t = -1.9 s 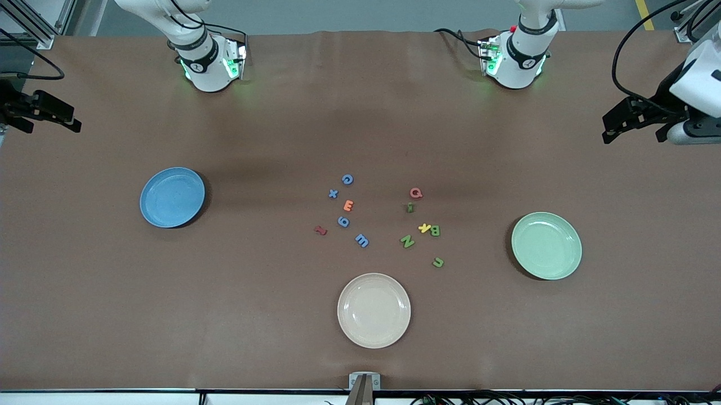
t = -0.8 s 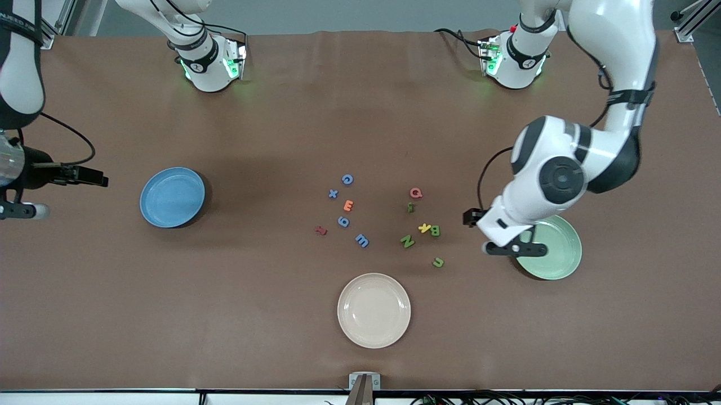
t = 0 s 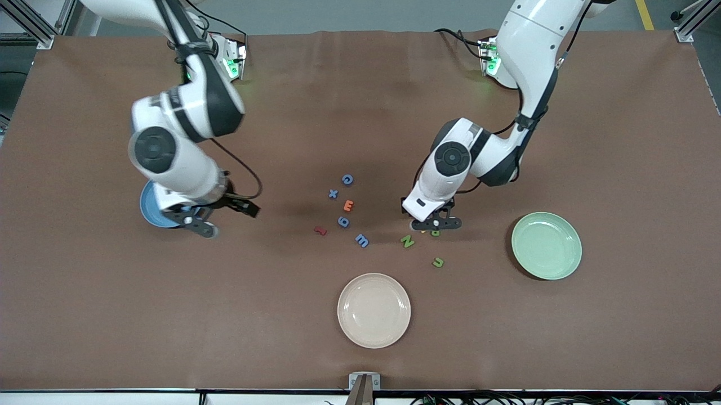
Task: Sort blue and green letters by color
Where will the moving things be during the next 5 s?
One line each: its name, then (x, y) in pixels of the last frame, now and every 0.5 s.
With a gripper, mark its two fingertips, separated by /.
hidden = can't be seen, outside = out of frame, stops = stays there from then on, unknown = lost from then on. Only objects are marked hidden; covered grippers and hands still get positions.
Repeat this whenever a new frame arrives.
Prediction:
blue lowercase letter g: (344, 222) (344, 222) (344, 222) (344, 222) (344, 222) (344, 222) (342, 223) hidden hidden hidden (177, 199)
robot's left gripper: (411, 214)/(433, 213) (404, 209)/(420, 207) (406, 209)/(417, 207) (410, 209)/(413, 209) (458, 225)/(462, 224) (530, 239)/(534, 238) (540, 241)/(555, 240) (499, 241)/(529, 235) (442, 244)/(467, 234) (403, 246)/(423, 236) (400, 245)/(415, 236)
robot's right gripper: (217, 199)/(248, 212) (286, 203)/(309, 216) (317, 209)/(339, 220) (329, 212)/(350, 222) (334, 216)/(353, 225) (336, 218)/(350, 225) (335, 220)/(345, 225) (296, 216)/(308, 221) (199, 207)/(212, 209) (158, 195)/(170, 195) (157, 193)/(174, 192)

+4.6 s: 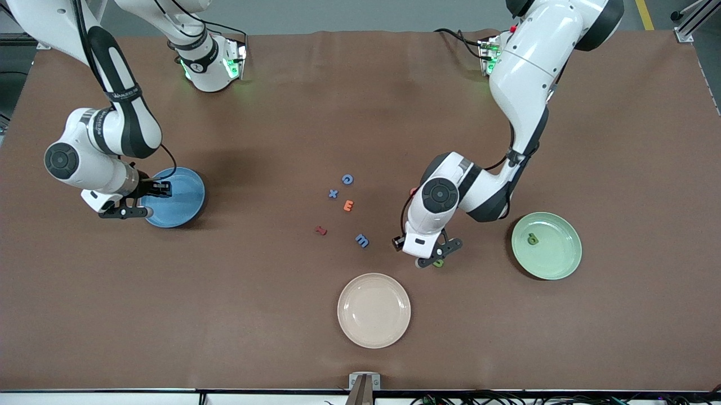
robot's left gripper: (402, 246)/(421, 236) (399, 245)/(415, 236) (400, 243)/(413, 236) (415, 253)/(424, 247) (467, 255)/(478, 250) (526, 244)/(538, 241) (536, 240)/(547, 237) (532, 239)/(543, 236) (529, 239)/(543, 236) (521, 247)/(552, 239) (484, 261)/(506, 248)
robot's right gripper: (157, 194)/(169, 194) (155, 193)/(175, 192) (182, 198)/(211, 200) (242, 189)/(270, 195) (290, 185)/(318, 191) (316, 189)/(341, 192) (323, 190)/(342, 192) (326, 191)/(341, 193) (327, 193)/(334, 195) (270, 196)/(279, 198) (190, 193)/(200, 192)

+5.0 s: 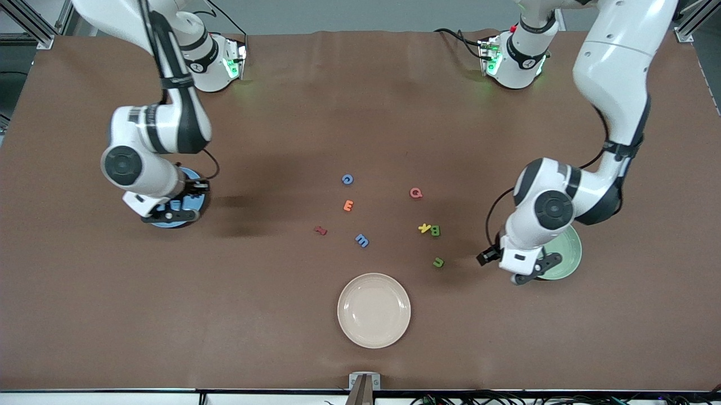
robot's left gripper: (484, 261)/(506, 248) (445, 264)/(459, 249) (437, 267)/(447, 252) (435, 268)/(443, 254) (441, 268)/(445, 261) (482, 263)/(488, 256) (518, 249)/(524, 244) (531, 245)/(538, 240) stops
robot's right gripper: (190, 193)/(199, 192) (160, 186)/(174, 184) (160, 186)/(191, 183) (228, 176)/(258, 178) (287, 166)/(316, 170) (330, 170)/(356, 176) (337, 174)/(361, 179) (336, 176)/(357, 181) (344, 179)/(354, 181) (340, 181)/(350, 183) (273, 200)/(284, 200)

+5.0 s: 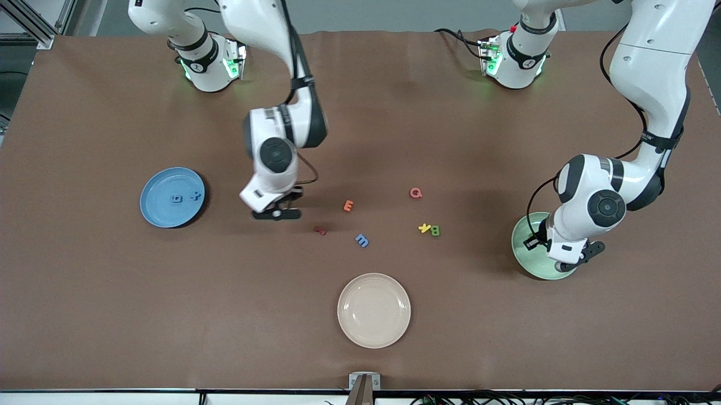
robot's left gripper: (531, 243)/(538, 238) (531, 242)/(538, 238) (531, 243)/(540, 237) (521, 248)/(546, 235) (475, 244)/(497, 229) (448, 239)/(466, 223) (432, 237)/(447, 223) (430, 236)/(444, 224) (431, 236)/(444, 225) stops
robot's right gripper: (272, 200)/(283, 200) (180, 199)/(192, 196) (151, 194)/(169, 188) (157, 197)/(186, 188) (195, 204)/(227, 201) (256, 203)/(288, 208) (311, 204)/(339, 216) (333, 212)/(360, 226) (342, 223)/(366, 239) (348, 228)/(367, 249) (351, 229)/(368, 249)

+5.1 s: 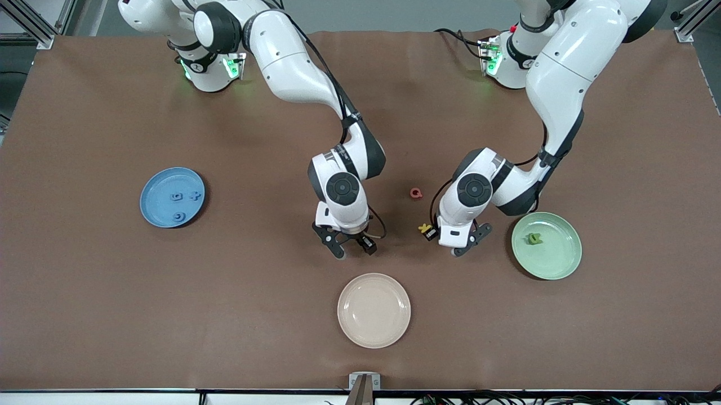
robot's left gripper: (434, 233)/(440, 228) (452, 240)/(459, 236) (508, 243)/(516, 239) (540, 243)/(548, 239) (534, 236)/(542, 234) (536, 240)/(544, 237) (533, 241)/(541, 238) (536, 242)/(545, 238) (532, 243)/(546, 237) (538, 249)/(568, 240) (572, 250)/(608, 241)
robot's right gripper: (351, 230)/(368, 249) (357, 232)/(368, 245) (360, 234)/(369, 245) (346, 228)/(355, 237) (293, 222)/(306, 228) (214, 217)/(229, 219) (175, 210)/(191, 210) (149, 206)/(164, 206) (140, 224)/(154, 223) (149, 235)/(163, 234) (144, 238)/(159, 239)

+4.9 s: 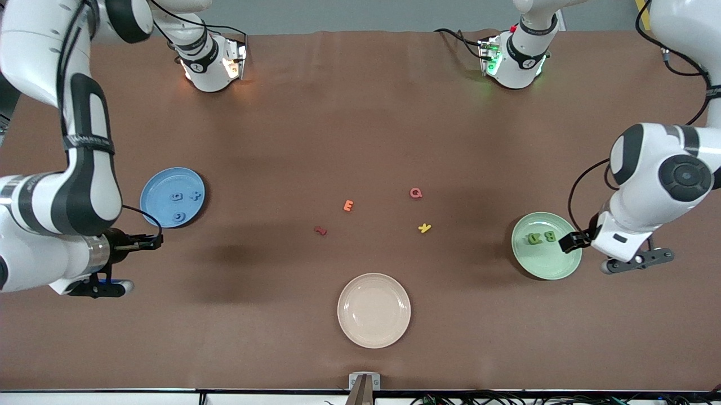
robot's left gripper: (567, 250)/(603, 242) (592, 237)/(636, 230) (600, 205)/(647, 199) (617, 163)/(665, 160) (609, 140)/(655, 138) (608, 137)/(654, 136) (610, 136)/(657, 134) (615, 133)/(662, 131) stops
robot's right gripper: (146, 239)/(161, 239) (144, 220)/(158, 220) (147, 197)/(161, 197) (146, 190)/(159, 190) (136, 183)/(164, 184) (104, 177)/(140, 179) (68, 161)/(111, 163) (74, 160)/(117, 161) (70, 161)/(114, 161) (62, 159)/(106, 159) (43, 154)/(88, 155)

